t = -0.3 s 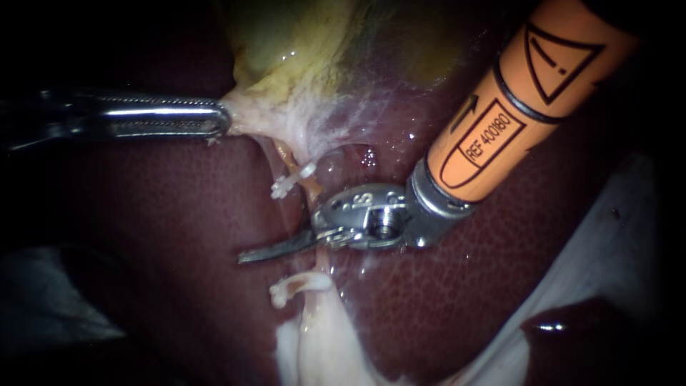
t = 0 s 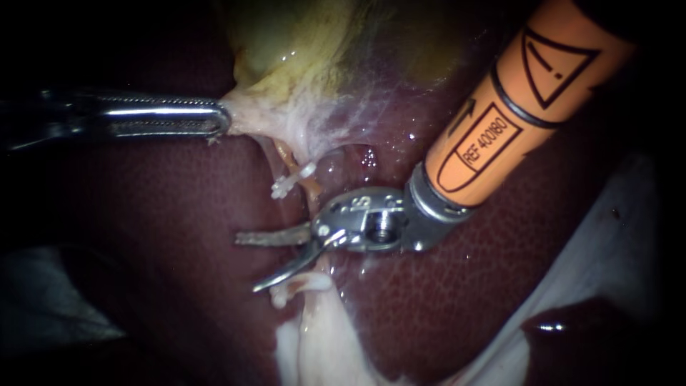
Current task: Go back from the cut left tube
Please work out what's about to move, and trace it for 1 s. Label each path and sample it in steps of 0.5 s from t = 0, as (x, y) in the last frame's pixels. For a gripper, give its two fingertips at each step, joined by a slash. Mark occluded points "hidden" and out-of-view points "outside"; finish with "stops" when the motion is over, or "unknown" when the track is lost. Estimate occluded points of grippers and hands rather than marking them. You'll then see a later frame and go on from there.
right gripper: (235, 239)/(253, 289) (273, 246)/(286, 299) (388, 194)/(394, 258)

